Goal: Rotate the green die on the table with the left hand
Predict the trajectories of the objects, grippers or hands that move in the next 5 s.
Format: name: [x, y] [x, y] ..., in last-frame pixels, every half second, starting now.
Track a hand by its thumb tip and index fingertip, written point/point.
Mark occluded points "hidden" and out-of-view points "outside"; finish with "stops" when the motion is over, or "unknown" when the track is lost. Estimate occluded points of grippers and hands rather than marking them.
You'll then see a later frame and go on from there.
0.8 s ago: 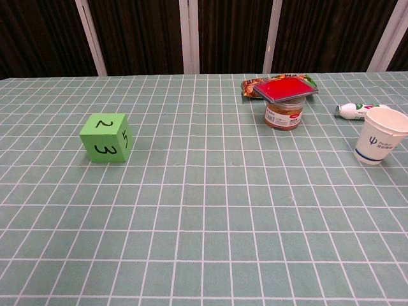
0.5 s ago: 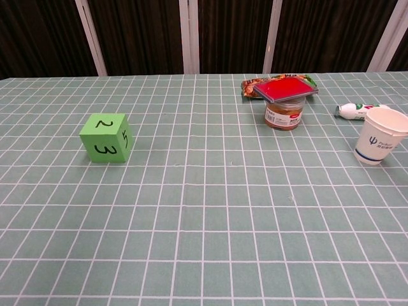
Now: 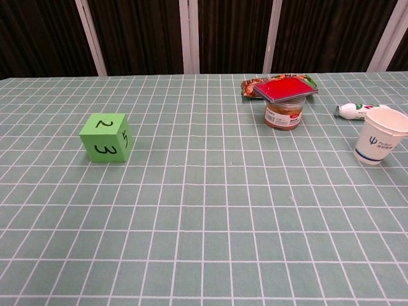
green numbered die: [107, 137] [107, 137] [107, 137] [107, 137] [108, 137] [113, 139] [121, 140] [127, 141] [133, 140] [138, 139] [142, 136]
five-fingered robot hand: outside outside outside [20, 132]/[47, 129] [54, 143]/[80, 142] [64, 145]/[90, 144] [75, 148]/[102, 148] [88, 152]/[114, 151] [109, 152]/[133, 150] [131, 149]/[153, 145] [141, 143]/[159, 138]

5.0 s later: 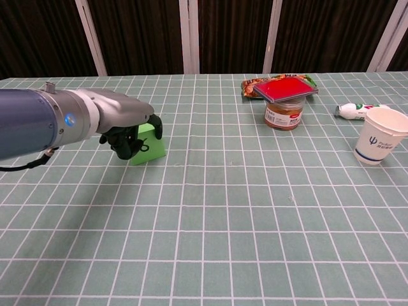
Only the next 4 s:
green numbered die: [142, 136] [142, 131] [136, 129] [124, 125] [117, 124] stops
five-fingered robot hand: [141, 143]/[159, 138] [138, 132]/[154, 128] [140, 128]/[155, 124] [128, 121]/[141, 117] [122, 118]/[134, 113] [131, 103]/[144, 94] [140, 76]/[157, 66] outside outside

